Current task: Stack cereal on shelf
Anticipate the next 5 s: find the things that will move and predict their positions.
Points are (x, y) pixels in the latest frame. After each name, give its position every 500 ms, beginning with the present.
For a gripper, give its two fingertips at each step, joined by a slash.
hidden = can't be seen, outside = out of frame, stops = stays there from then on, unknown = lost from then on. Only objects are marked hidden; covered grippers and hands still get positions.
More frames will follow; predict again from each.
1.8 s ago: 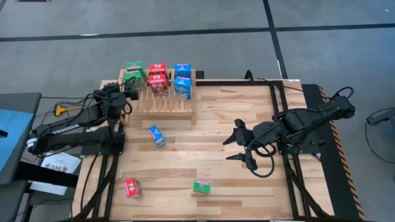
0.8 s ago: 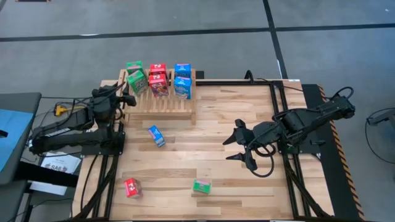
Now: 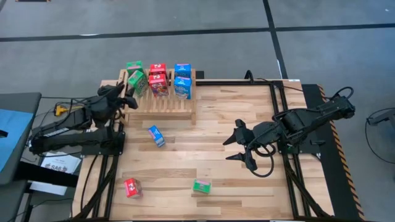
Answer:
robot's left gripper: (125, 84)/(135, 87) (126, 84)/(136, 87) (127, 86)/(137, 89) (119, 85)/(130, 87) (119, 85)/(130, 87) (135, 88)/(143, 94) (150, 108)/(155, 116) (157, 121)/(160, 130) (158, 123)/(159, 133) (162, 126)/(163, 138) (166, 132)/(167, 143)

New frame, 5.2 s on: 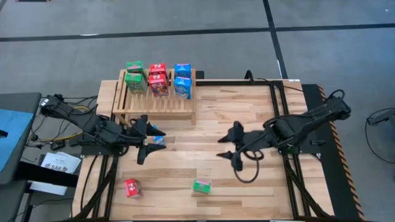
robot's left gripper: (166, 134)/(166, 146) (169, 124)/(170, 134) (169, 118)/(171, 127) (170, 122)/(173, 130) (175, 126)/(178, 134) stops
robot's right gripper: (217, 155)/(219, 142) (217, 171)/(217, 157) (218, 172)/(218, 158) (216, 175)/(216, 161) (213, 194)/(211, 179) (208, 193)/(207, 178) (207, 192)/(208, 178) (208, 194)/(209, 180) (207, 195)/(208, 181) (205, 193)/(206, 180) (205, 193)/(206, 179)

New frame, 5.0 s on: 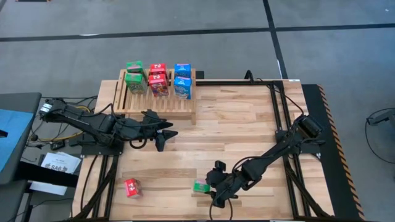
green cereal box: (202, 186) (202, 186) (202, 186) (200, 187) (198, 188) (195, 183) (193, 177) stops
robot's left gripper: (174, 124)/(178, 132) (174, 124)/(179, 132) (174, 124)/(180, 135) (177, 137)/(180, 151) (184, 160)/(182, 177) (189, 168)/(187, 186) (192, 166)/(190, 184) (193, 166)/(191, 185) (193, 170)/(191, 181) stops
robot's right gripper: (205, 193)/(206, 179) (205, 192)/(206, 181) (205, 192)/(206, 181) (205, 191)/(205, 180) (203, 193)/(203, 182) (201, 189)/(201, 177) (196, 183)/(197, 171) stops

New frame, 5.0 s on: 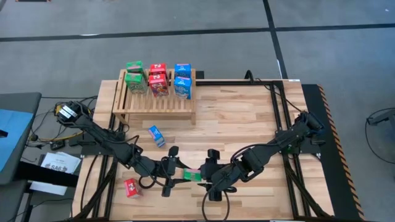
green cereal box: (193, 175) (191, 168) (175, 146) (154, 122) (136, 103) (132, 102) (129, 102) stops
robot's left gripper: (193, 170)/(191, 180) (191, 164)/(190, 174) (174, 141)/(176, 150) (149, 112)/(153, 119) (131, 97)/(137, 103) (127, 96)/(132, 101) (125, 96)/(130, 102) (123, 94)/(128, 99) (122, 93)/(128, 98) (123, 95)/(128, 99) (123, 95)/(130, 102)
robot's right gripper: (198, 185)/(199, 170) (212, 183)/(210, 166) (240, 192)/(233, 174) (254, 202)/(246, 183) (255, 201)/(246, 183) (255, 201)/(246, 183) (253, 199)/(245, 181) stops

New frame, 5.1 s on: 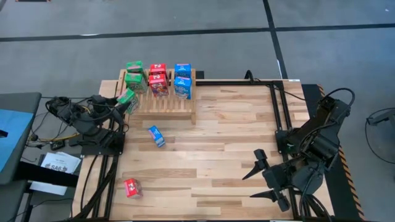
robot's left gripper: (124, 96)/(131, 102) (120, 90)/(128, 96) (118, 86)/(126, 93) (133, 112)/(130, 125) (137, 121)/(133, 134) (139, 127)/(136, 137) (139, 125)/(137, 135) (135, 115)/(138, 124) (131, 109)/(136, 118) (129, 108)/(135, 116) (127, 105)/(133, 112)
robot's right gripper: (251, 197)/(244, 179) (251, 197)/(244, 179) (251, 197)/(244, 179) (252, 198)/(245, 180) (249, 194)/(242, 176) (240, 176)/(236, 159) (229, 158)/(228, 142) (225, 149)/(226, 133) stops

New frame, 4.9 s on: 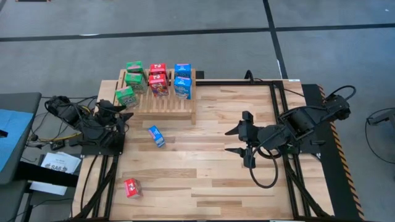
robot's left gripper: (128, 107)/(134, 114) (126, 104)/(133, 111) (127, 110)/(132, 117) (118, 105)/(124, 111) (116, 98)/(122, 104) (118, 98)/(125, 104) (119, 96)/(126, 101) (120, 96)/(126, 101) (118, 93)/(125, 97) (120, 91)/(126, 93) (119, 90)/(126, 91)

